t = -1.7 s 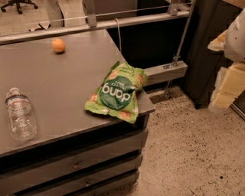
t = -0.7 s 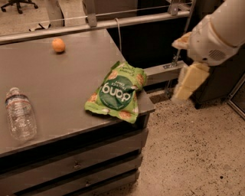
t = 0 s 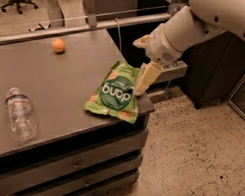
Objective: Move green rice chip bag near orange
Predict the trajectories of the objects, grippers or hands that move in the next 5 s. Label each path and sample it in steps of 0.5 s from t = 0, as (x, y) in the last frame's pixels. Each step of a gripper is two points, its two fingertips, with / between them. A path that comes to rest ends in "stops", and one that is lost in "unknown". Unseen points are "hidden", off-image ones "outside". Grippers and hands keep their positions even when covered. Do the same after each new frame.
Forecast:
green rice chip bag: (116, 92) (116, 92) (115, 91) (113, 88) (117, 83) (121, 78) (122, 75) (123, 65) (125, 45) (124, 30) (120, 22)
robot gripper with yellow fingers: (136, 93)/(134, 43) (127, 95)/(128, 52) (122, 93)/(123, 64) (119, 86)/(120, 73) (123, 73)/(125, 66) (128, 63)/(130, 58) (129, 60)/(131, 54) (131, 51)/(132, 46) (133, 34)/(133, 30) (133, 21)/(133, 18) (129, 14)/(129, 11)

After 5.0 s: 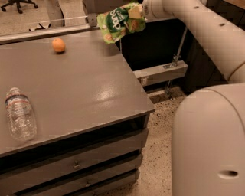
green rice chip bag: (120, 22) (110, 23) (100, 24) (93, 31) (90, 34) (89, 36) stops
robot gripper with yellow fingers: (129, 14)/(129, 11) (118, 15)/(118, 12) (107, 15)/(108, 13) (100, 22)/(101, 20) (98, 26)/(98, 24) (97, 29)/(98, 27) (97, 30)/(97, 27) (92, 32)/(96, 26) (91, 32)/(97, 26) (98, 33)/(103, 28) (111, 38)/(115, 34)

